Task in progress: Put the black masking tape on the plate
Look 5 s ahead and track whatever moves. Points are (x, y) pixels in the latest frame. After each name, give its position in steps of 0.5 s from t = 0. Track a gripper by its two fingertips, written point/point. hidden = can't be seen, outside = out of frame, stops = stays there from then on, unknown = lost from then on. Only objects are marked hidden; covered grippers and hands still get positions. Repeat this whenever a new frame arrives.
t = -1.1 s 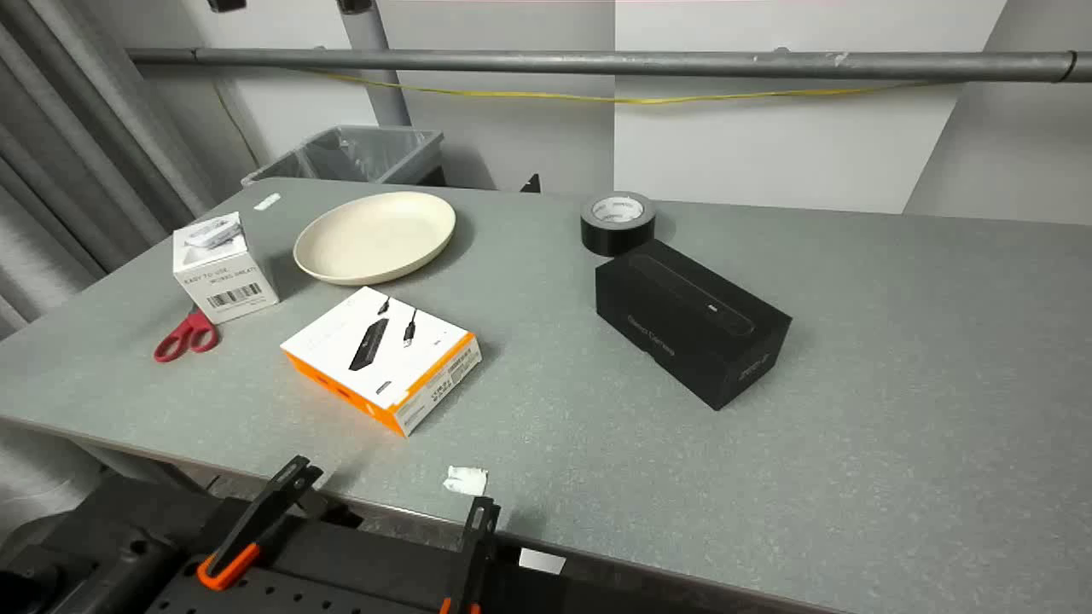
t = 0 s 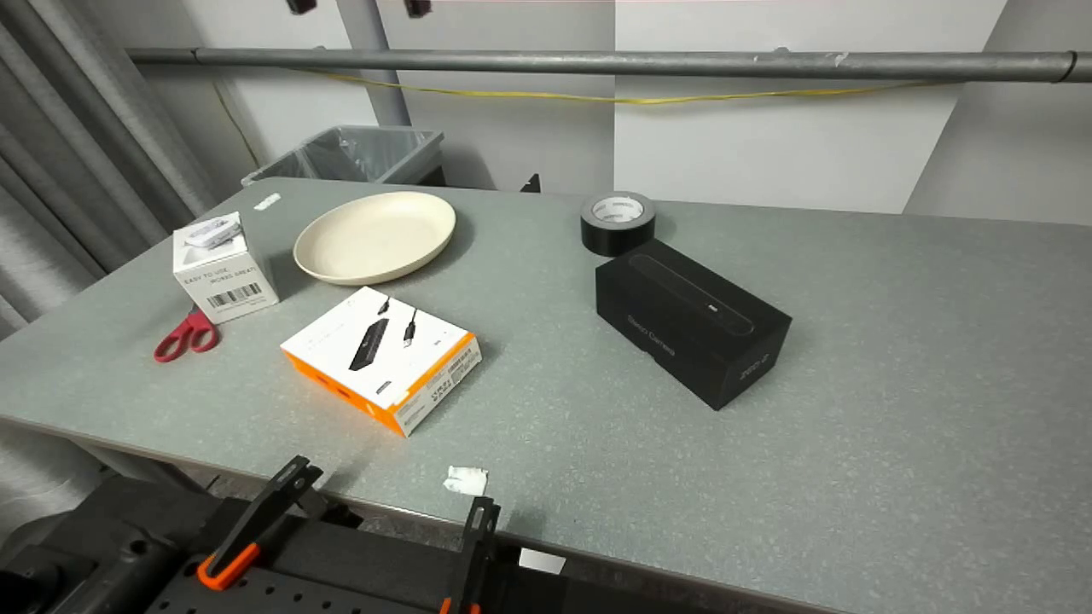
black tape roll: (618, 223) (618, 223) (618, 223) (618, 223) (618, 223) (618, 223) (611, 215) (588, 186) (564, 156) (520, 145) (454, 156)
black two-finger gripper: (304, 12)/(420, 15) (491, 73)/(581, 84) (510, 75)/(597, 85) (523, 117)/(591, 126) (540, 150)/(598, 158) (558, 178)/(612, 185) (566, 192)/(614, 198) (545, 170)/(581, 173) (525, 148)/(548, 148) (482, 145)/(499, 141) (414, 162)/(431, 155)

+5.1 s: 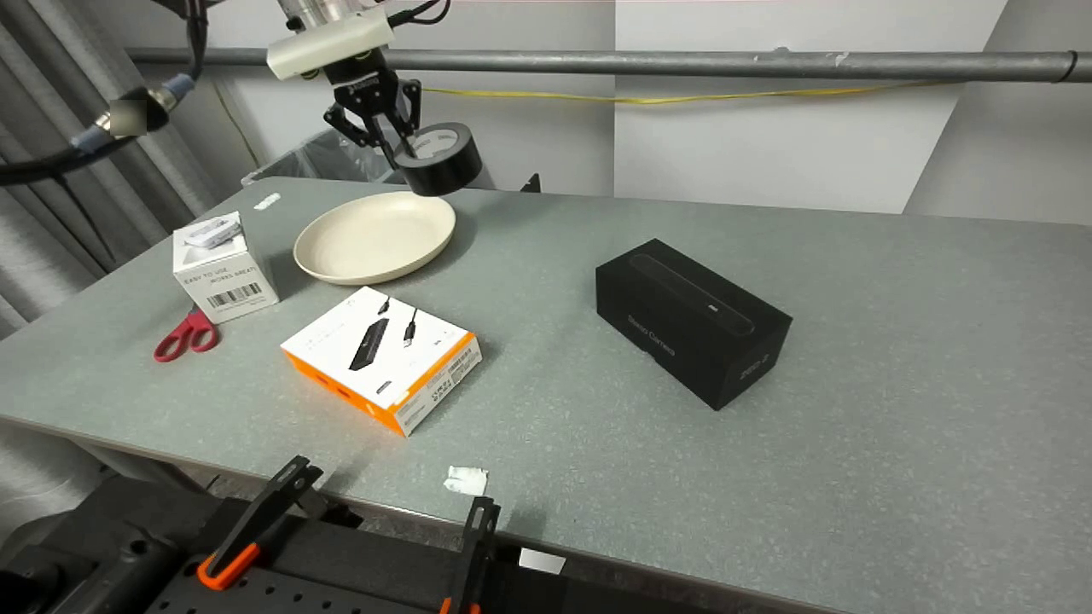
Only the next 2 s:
black tape roll: (437, 159) (423, 166) (381, 200) (372, 216) (376, 225)
black two-finger gripper: (396, 167)/(413, 159) (382, 176)/(401, 166) (340, 210)/(358, 198) (314, 214)/(348, 198) (297, 205)/(352, 184)

